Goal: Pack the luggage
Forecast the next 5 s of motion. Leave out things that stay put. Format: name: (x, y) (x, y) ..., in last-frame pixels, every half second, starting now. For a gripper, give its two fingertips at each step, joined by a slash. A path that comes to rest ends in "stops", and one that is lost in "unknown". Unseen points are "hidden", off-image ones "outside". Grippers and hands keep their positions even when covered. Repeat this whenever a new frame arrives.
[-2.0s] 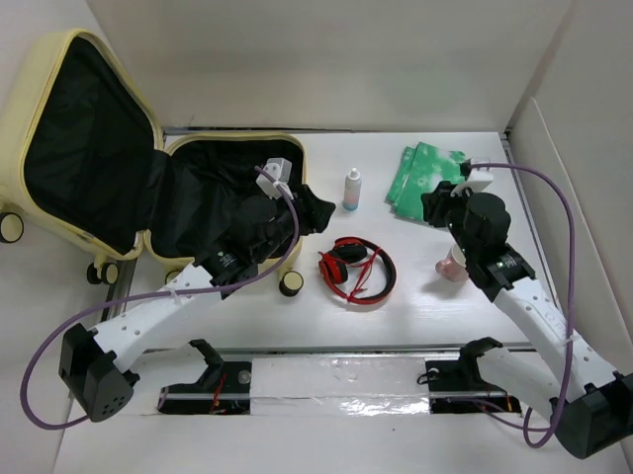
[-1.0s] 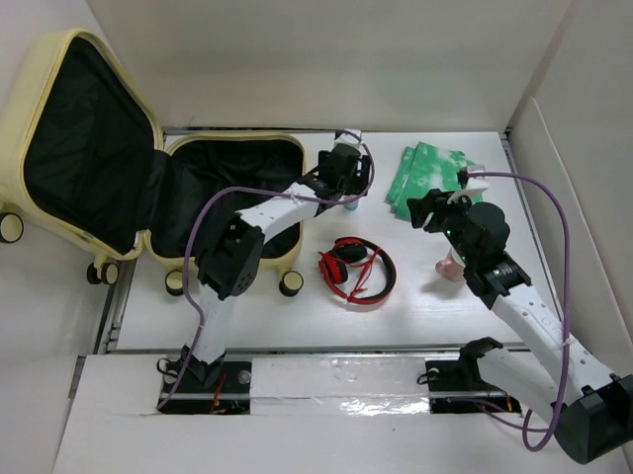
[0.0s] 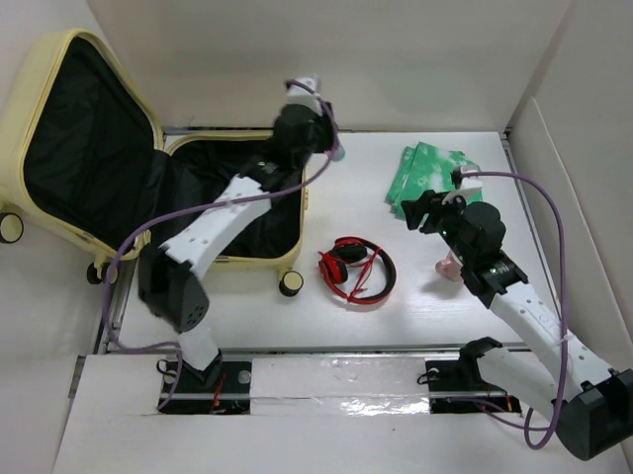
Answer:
pink and blue bottle: (333, 141) (260, 191) (247, 207) (241, 202) stops
red and black headphones: (357, 270) (357, 270) (357, 270) (357, 270) (357, 270) (358, 269) (361, 267) (332, 241) (263, 178) (229, 188) (215, 209)
robot's left gripper: (315, 126)/(333, 126) (242, 181)/(260, 178) (239, 194)/(255, 194) (249, 172)/(273, 171) (323, 259)/(348, 266) (320, 270)/(349, 273) (324, 257)/(346, 259) (328, 243)/(343, 245) (230, 175)/(243, 166) (181, 209)/(197, 191) (193, 199)/(213, 178)
robot's right gripper: (403, 200)/(422, 197) (400, 201)/(419, 197) (397, 203)/(416, 198) (402, 202)/(408, 201) (403, 202)/(411, 200) (389, 209)/(408, 204) (382, 212)/(406, 206) (383, 212)/(407, 205) (382, 206)/(406, 199) (385, 206)/(410, 200) (412, 201)/(412, 201)

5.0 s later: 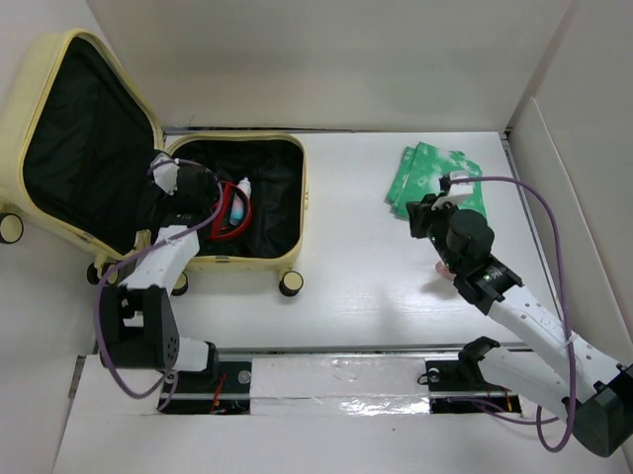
pink mug: (455, 264) (455, 264) (450, 260) (441, 255) (360, 204) (272, 207) (281, 223) (276, 214) (277, 202) stops
robot's left gripper: (190, 202)/(210, 181) (243, 191)/(246, 190) (254, 226)/(271, 234) (248, 230)/(266, 238) (238, 228)/(257, 234) (230, 226)/(249, 230) (230, 226)/(249, 230) (232, 225)/(251, 229) (238, 226)/(244, 227) (272, 223)/(275, 223) (347, 243)/(365, 248)
robot's right gripper: (410, 201)/(410, 201) (444, 223)/(467, 231) (447, 239)/(467, 249) (453, 244)/(454, 244) (355, 192)/(357, 192) (259, 201)/(260, 201) (268, 221)/(269, 220) (251, 197)/(272, 183) (335, 142)/(335, 142) (476, 208)/(490, 222) (480, 220)/(487, 230)

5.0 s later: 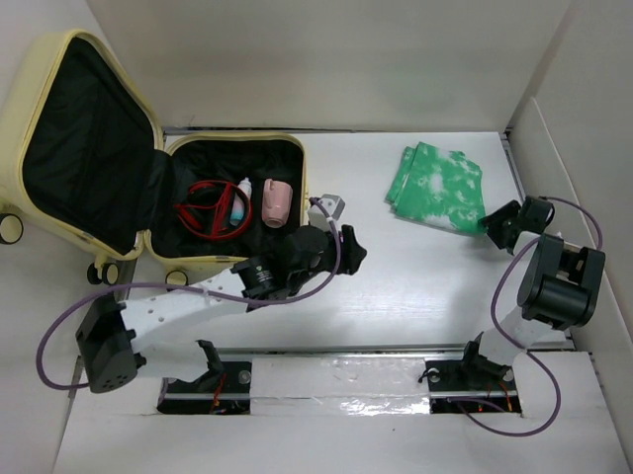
folded green tie-dye cloth: (438, 189) (426, 193) (423, 198) (423, 200) (424, 200) (417, 205) (404, 215) (406, 215) (390, 229) (327, 203) (288, 195)
robot's left gripper: (347, 245)/(364, 250) (359, 226)/(382, 227) (364, 221)/(389, 219) (375, 227)/(395, 221) (382, 221)/(400, 210) (393, 215)/(396, 213) (351, 236)/(374, 227) (368, 228)/(375, 225) (353, 237)/(357, 236) (342, 184)/(347, 184) (204, 166)/(207, 164)
robot's right gripper: (480, 220)/(488, 231) (451, 231)/(451, 231) (420, 227)/(436, 242) (438, 220)/(457, 228) (426, 227)/(446, 229) (432, 220)/(452, 219) (423, 222)/(442, 222) (412, 224)/(431, 222) (412, 223)/(431, 220) (410, 217)/(430, 215) (409, 215)/(429, 213)

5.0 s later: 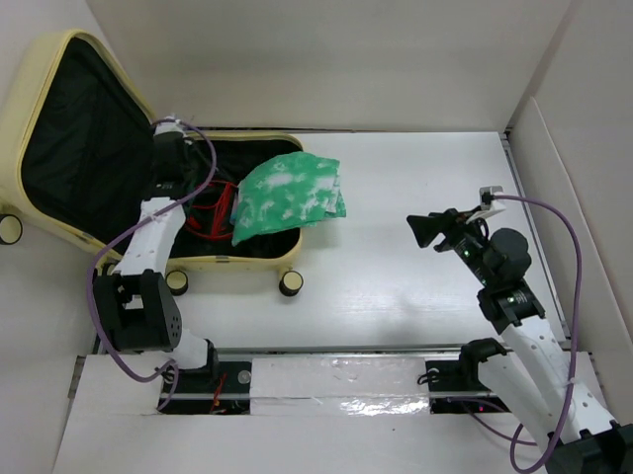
folded green tie-dye cloth: (288, 196) (286, 195) (287, 195) (284, 195) (249, 197) (229, 199) stops
robot's left gripper: (210, 166)/(213, 164) (205, 189)/(220, 182) (235, 197)/(251, 191) (247, 191)/(249, 190) (193, 172)/(196, 170) (168, 195)/(188, 180) (194, 150)/(197, 148) (171, 178)/(175, 180) (159, 189)/(173, 184) (130, 231)/(149, 213) (78, 233)/(96, 211)
robot's right gripper: (409, 215)/(429, 212) (406, 218)/(427, 215) (402, 221)/(421, 217) (400, 222)/(420, 218) (397, 224)/(416, 219) (395, 227)/(402, 225) (336, 223)/(336, 223) (194, 201)/(194, 201) (229, 244)/(229, 244) (357, 218)/(360, 215) (351, 232)/(355, 227)

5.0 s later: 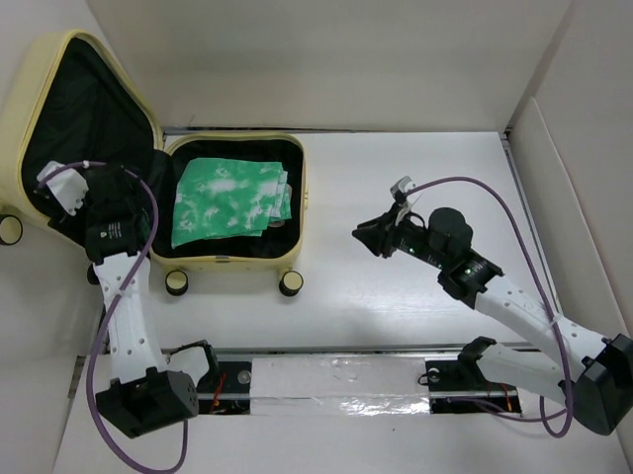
yellow hard-shell suitcase: (148, 170) (147, 170) (158, 169) (199, 172) (221, 185) (228, 192) (228, 192) (243, 191) (301, 190) (315, 190) (311, 188)
robot's left gripper: (80, 236)/(98, 213) (72, 235)/(84, 219) (91, 222)/(94, 218) (221, 214)/(225, 213) (261, 232)/(277, 240) (164, 156)/(184, 141) (118, 190)/(132, 174) (134, 218)/(146, 203) (217, 240)/(233, 229) (229, 252)/(238, 244) (234, 251)/(241, 245)
robot's right gripper: (352, 231)/(356, 226) (347, 235)/(352, 230) (348, 234)/(353, 230) (349, 233)/(356, 229) (360, 228)/(364, 226) (355, 233)/(355, 233) (354, 231)/(354, 231) (361, 224)/(361, 224) (399, 204)/(402, 204) (418, 187)/(425, 188) (378, 177)/(385, 177)

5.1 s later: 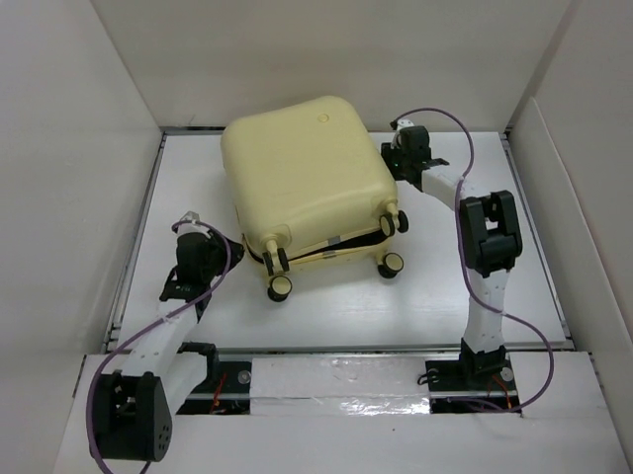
yellow hard-shell suitcase: (311, 188) (308, 191) (313, 196) (314, 198) (314, 198) (308, 193) (308, 193) (323, 204) (319, 201) stops
robot's left gripper: (238, 252)/(245, 246) (291, 283)/(301, 281) (280, 262)/(302, 260) (253, 181)/(272, 172) (185, 131)/(199, 115) (191, 192)/(203, 177) (206, 228)/(213, 214) (231, 256)/(238, 248) (239, 258)/(246, 253) (240, 258)/(248, 252) (222, 261)/(236, 247)
robot's right gripper: (376, 173)/(383, 173) (364, 143)/(383, 140) (415, 117)/(442, 119) (403, 178)/(403, 178) (406, 213)/(406, 213) (391, 195)/(391, 195) (388, 170)/(388, 170) (390, 166)/(390, 166) (373, 143)/(374, 143) (375, 135)/(389, 132) (419, 205)/(419, 205)

